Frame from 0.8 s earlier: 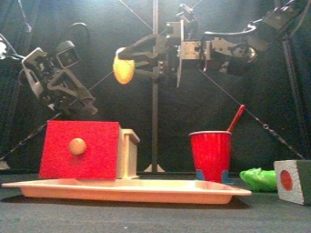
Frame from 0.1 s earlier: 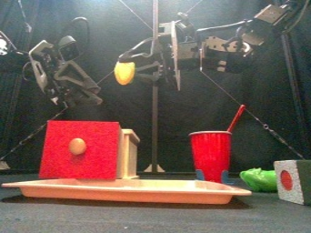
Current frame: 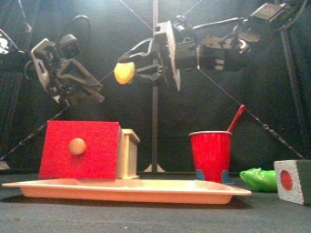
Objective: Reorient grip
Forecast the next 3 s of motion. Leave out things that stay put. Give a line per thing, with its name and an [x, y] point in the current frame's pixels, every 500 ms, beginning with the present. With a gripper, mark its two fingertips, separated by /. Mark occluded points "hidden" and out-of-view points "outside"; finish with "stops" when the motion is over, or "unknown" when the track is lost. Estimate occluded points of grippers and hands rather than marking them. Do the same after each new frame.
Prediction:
yellow toy corn: [124, 72] [122, 93] [120, 84] [116, 80] [112, 80] [111, 81] [111, 83]
left gripper: [102, 87]/[104, 99] [107, 94]/[106, 106] [112, 79]/[110, 93] [110, 70]/[107, 92] [114, 73]/[110, 95] [116, 78]/[112, 96] [116, 80]/[111, 94]
right gripper: [119, 60]/[125, 76] [116, 85]/[124, 96] [111, 74]/[122, 87] [110, 69]/[120, 83] [109, 66]/[118, 83] [108, 67]/[117, 84] [107, 68]/[118, 86]

